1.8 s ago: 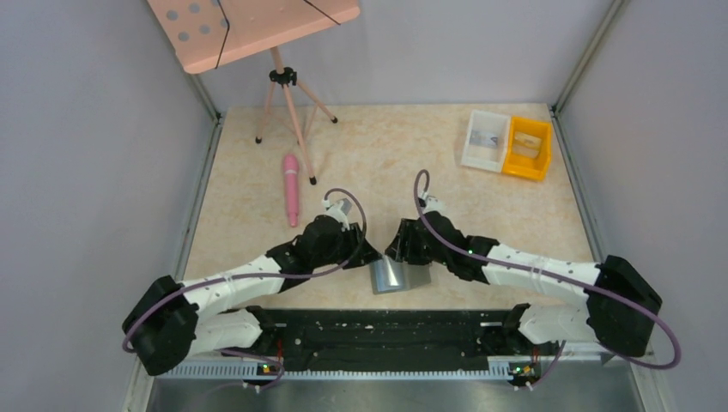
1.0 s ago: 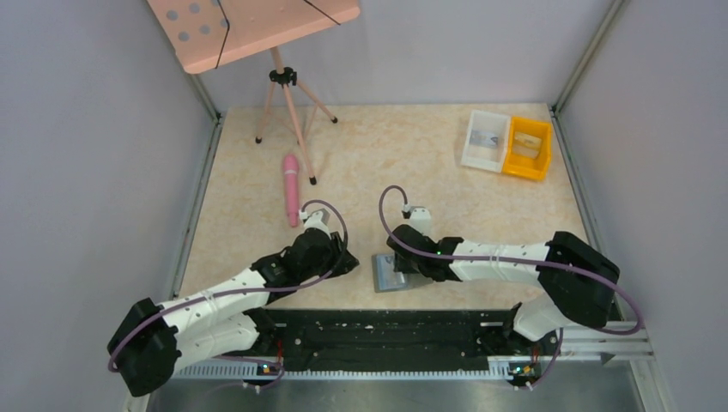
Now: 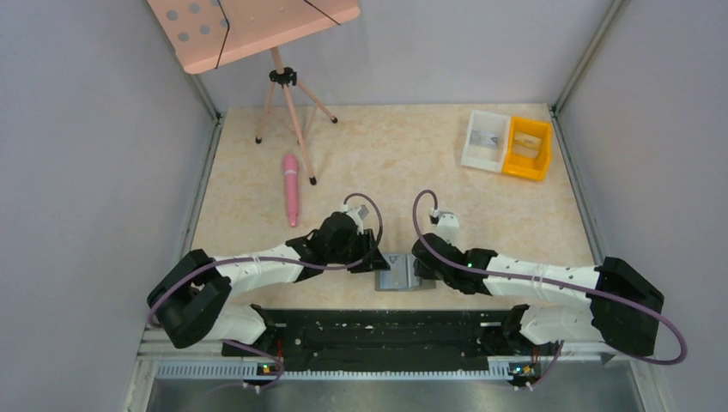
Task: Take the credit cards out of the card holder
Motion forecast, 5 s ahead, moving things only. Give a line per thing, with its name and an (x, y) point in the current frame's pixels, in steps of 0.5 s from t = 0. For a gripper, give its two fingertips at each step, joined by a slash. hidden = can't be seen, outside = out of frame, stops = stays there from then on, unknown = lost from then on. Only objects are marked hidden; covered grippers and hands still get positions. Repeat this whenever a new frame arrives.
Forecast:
robot's left gripper: (383, 268)/(389, 266) (386, 270)/(393, 270) (387, 271)/(394, 271) (398, 271)/(404, 271) (396, 271)/(402, 271) (413, 278)/(419, 278) (416, 277)/(421, 277) (408, 276)/(413, 275) (386, 268)/(391, 267) stops
robot's right gripper: (416, 263)/(423, 263) (425, 267)/(435, 268) (435, 269)/(436, 269) (433, 264)/(434, 265) (427, 258)/(429, 258) (426, 251)/(428, 251) (421, 250)/(422, 251) (417, 259)/(419, 259) (421, 263)/(424, 263) (412, 263)/(415, 263) (411, 264)/(415, 265)

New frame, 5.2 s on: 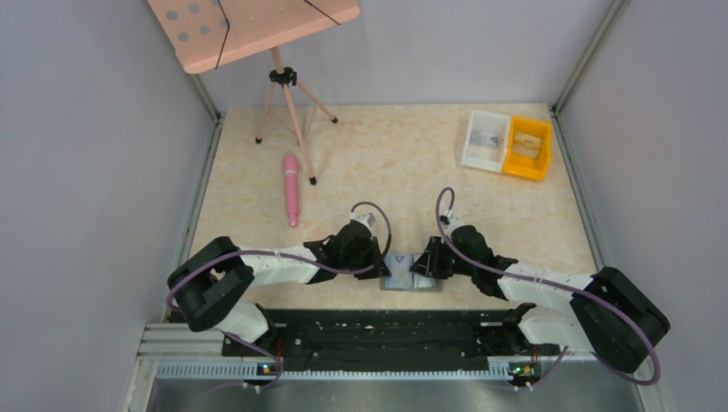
grey card holder with blue sleeves: (411, 272) (410, 271) (408, 266) (419, 262) (426, 258) (423, 256) stops
first silver credit card: (400, 272) (400, 271) (403, 266) (413, 262) (422, 257) (422, 250) (421, 243) (419, 236) (415, 240) (408, 243) (406, 254)
robot's left gripper: (388, 274)/(390, 273) (387, 277)/(388, 277) (387, 277)/(388, 277) (386, 277)/(387, 277) (383, 277)/(385, 277) (384, 269)/(389, 269) (394, 260)/(403, 259) (406, 253)/(416, 252) (410, 253)/(410, 252) (402, 256)/(402, 256) (394, 275)/(394, 275)
robot's right gripper: (410, 268)/(414, 268) (406, 269)/(410, 269) (411, 263)/(411, 263) (420, 259)/(420, 259) (430, 254)/(430, 254) (434, 242)/(434, 242) (435, 235)/(435, 235) (426, 234)/(426, 234) (425, 239)/(425, 239) (420, 234)/(425, 232) (412, 240)/(415, 234)

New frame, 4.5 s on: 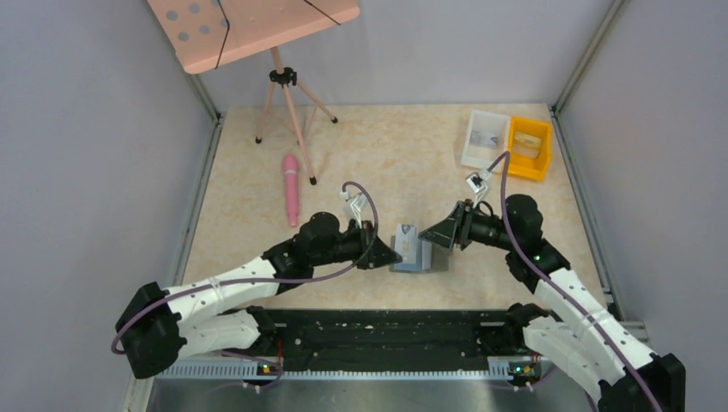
first silver credit card: (407, 244) (406, 255) (405, 267) (406, 265) (408, 261) (454, 198) (489, 145) (488, 133) (484, 134) stops
robot's left gripper: (401, 257)/(401, 257) (394, 276)/(394, 276) (395, 281)/(395, 281) (396, 281)/(396, 281) (390, 272)/(399, 277) (355, 239)/(382, 251) (321, 227)/(353, 239) (307, 221)/(340, 230) stops
robot's right gripper: (419, 233)/(425, 231) (412, 240)/(415, 234) (410, 246)/(411, 242) (407, 254)/(408, 250) (409, 244)/(409, 244) (460, 179)/(460, 179) (503, 134)/(503, 134) (498, 122)/(498, 122) (490, 127)/(490, 127) (490, 122)/(492, 124) (495, 113)/(499, 116)

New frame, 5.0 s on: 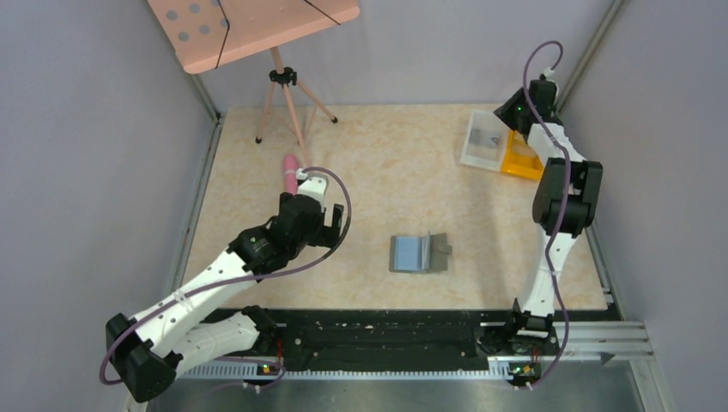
grey card holder with blue sleeves: (419, 254) (419, 254) (419, 254) (419, 254) (420, 255) (419, 254) (410, 260) (403, 267) (410, 267) (408, 266) (405, 266)
robot's left gripper: (303, 220)/(336, 228) (320, 233)/(349, 232) (325, 243)/(351, 240) (327, 245)/(351, 243) (324, 242)/(348, 239) (324, 242)/(348, 239) (325, 243)/(347, 240) (337, 255)/(355, 252) (335, 252)/(351, 248) (305, 232)/(324, 226) (304, 234)/(323, 228)
robot's right gripper: (495, 113)/(499, 117) (437, 150)/(445, 154) (396, 220)/(406, 222) (400, 240)/(418, 241) (403, 253)/(423, 254) (399, 251)/(419, 251) (400, 254)/(405, 254) (402, 262)/(404, 262) (395, 251)/(413, 250) (391, 264)/(414, 260) (386, 261)/(401, 259)

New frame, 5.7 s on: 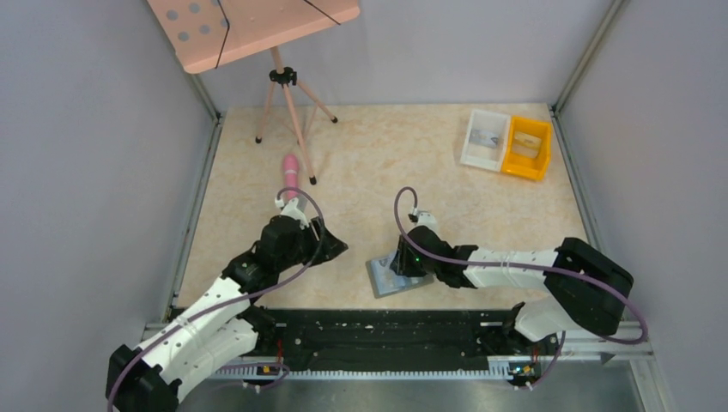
grey card holder with blue sleeves: (399, 273) (399, 277) (398, 271) (399, 274) (403, 275) (408, 275) (411, 273) stops
second silver credit card: (386, 277) (386, 280) (384, 274) (385, 278) (390, 279) (396, 278) (400, 277) stops
robot's left gripper: (334, 249)/(346, 245) (357, 263)/(364, 260) (374, 264)/(377, 263) (381, 266)/(383, 266) (390, 268)/(392, 267) (396, 269)/(398, 268) (406, 268)/(408, 268) (422, 251)/(424, 251) (422, 255)/(424, 254) (413, 248)/(415, 248) (389, 242)/(394, 241)
robot's right gripper: (392, 265)/(399, 265) (394, 267)/(399, 267) (393, 260)/(396, 261) (393, 263)/(397, 265) (394, 264)/(401, 266) (399, 264)/(410, 267) (401, 251)/(416, 255) (414, 243)/(431, 246) (415, 257)/(422, 257) (418, 271)/(425, 272) (418, 272)/(425, 273)

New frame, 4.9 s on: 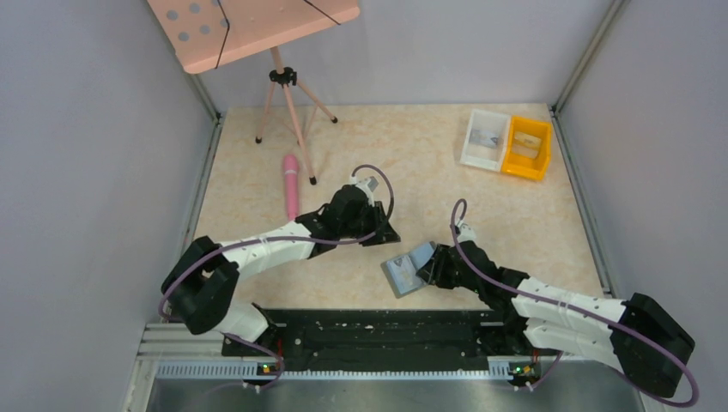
robot's left gripper: (395, 239)/(399, 238) (373, 261)/(379, 260) (376, 263)/(380, 262) (387, 267)/(390, 266) stops
robot's right gripper: (418, 272)/(425, 273) (414, 275)/(420, 276) (411, 269)/(417, 270) (407, 267)/(414, 268) (412, 269)/(418, 270) (412, 268)/(414, 268) (408, 270)/(410, 270) (408, 270)/(408, 270) (410, 267)/(410, 267) (417, 267)/(417, 267) (420, 266)/(420, 266)

